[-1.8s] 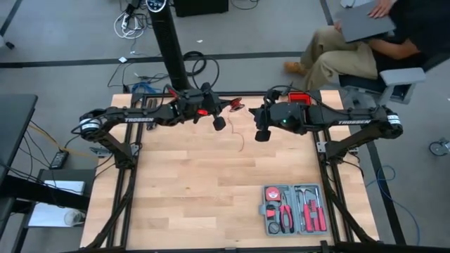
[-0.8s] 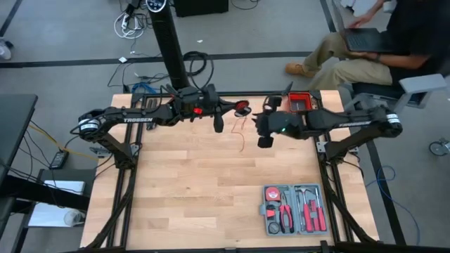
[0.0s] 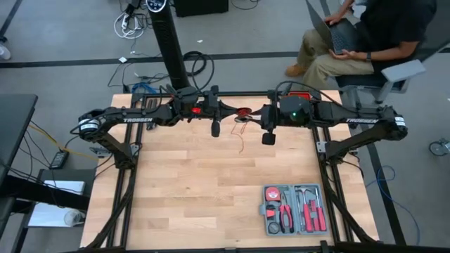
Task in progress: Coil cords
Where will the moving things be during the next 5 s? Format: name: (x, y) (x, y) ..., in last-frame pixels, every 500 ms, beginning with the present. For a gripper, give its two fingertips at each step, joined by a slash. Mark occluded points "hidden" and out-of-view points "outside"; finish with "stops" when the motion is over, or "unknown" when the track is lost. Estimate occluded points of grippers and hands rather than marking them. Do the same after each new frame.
spool of red wire: (243, 115) (243, 115) (249, 110) (250, 103) (243, 101) (245, 107) (248, 113) (249, 118) (246, 122) (244, 126) (240, 129)
dark laptop: (337, 30) (336, 27) (343, 18) (345, 14) stops
robot's left gripper: (238, 111)/(238, 111) (239, 112)/(239, 112) (236, 109)/(237, 116) (239, 116)/(239, 122) (243, 115)/(243, 121) (242, 114)/(242, 115) (237, 115)/(237, 115) (236, 121)/(236, 121) (237, 120)/(237, 120) (239, 114)/(239, 116) (242, 114)/(242, 117)
robot's right gripper: (249, 119)/(250, 115) (243, 118)/(243, 117) (250, 114)/(250, 114) (253, 107)/(253, 107) (245, 106)/(245, 106) (244, 106)/(244, 106) (252, 114)/(252, 114) (254, 122)/(254, 122) (253, 125)/(253, 125) (248, 129)/(248, 129) (247, 132)/(247, 132)

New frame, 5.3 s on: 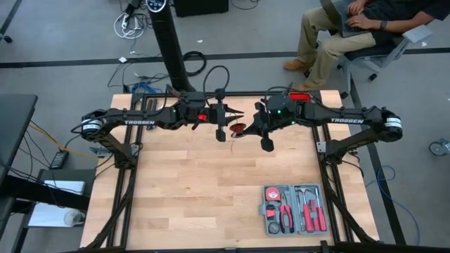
spool of red wire: (238, 130) (236, 135) (235, 143) (235, 144) (235, 142) (239, 140) (242, 138) (258, 134) (254, 131) (249, 129) (245, 126)
robot's left gripper: (243, 113)/(243, 115) (244, 112)/(244, 115) (245, 117)/(245, 120) (247, 120)/(247, 123) (247, 126)/(246, 129) (247, 125)/(247, 128) (246, 127)/(246, 129) (247, 129)/(247, 132) (247, 132)/(247, 134) (248, 132)/(248, 136) (248, 138)/(246, 143)
robot's right gripper: (244, 133)/(244, 133) (239, 137)/(239, 137) (243, 144)/(243, 144) (243, 145)/(243, 145) (243, 141)/(243, 141) (244, 141)/(244, 141) (249, 139)/(249, 139) (261, 133)/(261, 133) (257, 129)/(257, 129) (252, 128)/(252, 128) (251, 127)/(251, 127)

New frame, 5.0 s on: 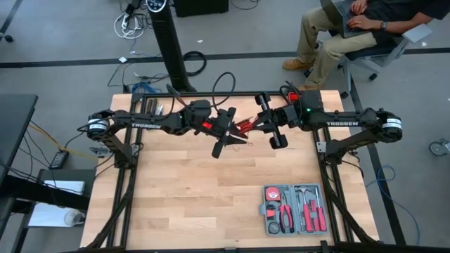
spool of red wire: (245, 126) (243, 126) (242, 126) (241, 126) (238, 125) (242, 127) (241, 133) (239, 141) stops
robot's left gripper: (248, 138)/(246, 143) (249, 138)/(249, 139) (245, 140)/(245, 140) (231, 144)/(231, 144) (224, 130)/(224, 130) (221, 131)/(221, 131) (231, 121)/(231, 121) (242, 127)/(242, 127) (243, 134)/(243, 134) (242, 132)/(242, 132) (243, 137)/(243, 137)
robot's right gripper: (251, 127)/(251, 127) (249, 126)/(249, 126) (250, 127)/(250, 127) (245, 127)/(245, 127) (246, 127)/(246, 127) (248, 126)/(248, 126) (247, 136)/(247, 136) (246, 143)/(246, 143) stops

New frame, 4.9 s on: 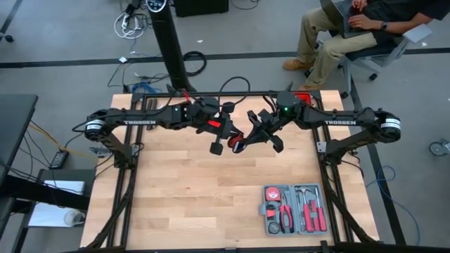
spool of red wire: (236, 143) (237, 144) (237, 141) (238, 139) (239, 139) (239, 140) (240, 139) stops
robot's left gripper: (243, 136)/(243, 137) (244, 139)/(243, 142) (242, 143)/(240, 148) (244, 142)/(242, 147) (242, 146)/(242, 146) (235, 152)/(235, 153) (234, 144)/(234, 144) (234, 134)/(234, 135) (233, 132)/(233, 137) (229, 136)/(228, 141) (241, 143)/(241, 147)

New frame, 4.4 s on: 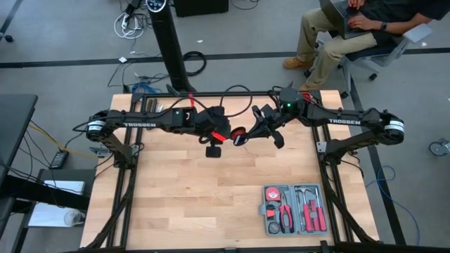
robot's left gripper: (230, 131)/(230, 136) (238, 145)/(238, 150) (244, 140)/(244, 145) (246, 142)/(246, 147) (243, 138)/(243, 143) (245, 139)/(245, 144) (243, 140)/(244, 145) (242, 140)/(242, 144) (244, 135)/(245, 139) (246, 135)/(246, 137) (246, 141)/(246, 141)

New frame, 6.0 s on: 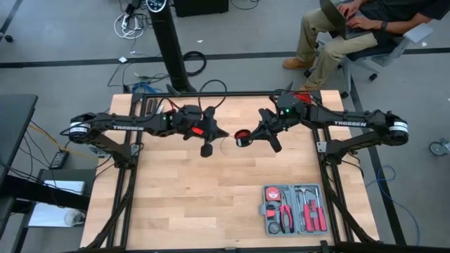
spool of red wire: (243, 138) (237, 145) (237, 150) (237, 149) (237, 148) (237, 147) (238, 146) (238, 144) stops
robot's left gripper: (227, 136)/(227, 136) (235, 130)/(235, 130) (239, 138)/(239, 138) (245, 136)/(244, 141) (241, 136)/(240, 141) (235, 139)/(234, 144) (231, 132)/(230, 137) (225, 130)/(223, 135) (220, 132)/(219, 136) stops
robot's right gripper: (248, 139)/(248, 139) (244, 147)/(244, 147) (245, 150)/(245, 150) (245, 151)/(245, 151) (245, 150)/(245, 150) (245, 147)/(245, 147) (246, 147)/(246, 147) (246, 143)/(246, 143) stops

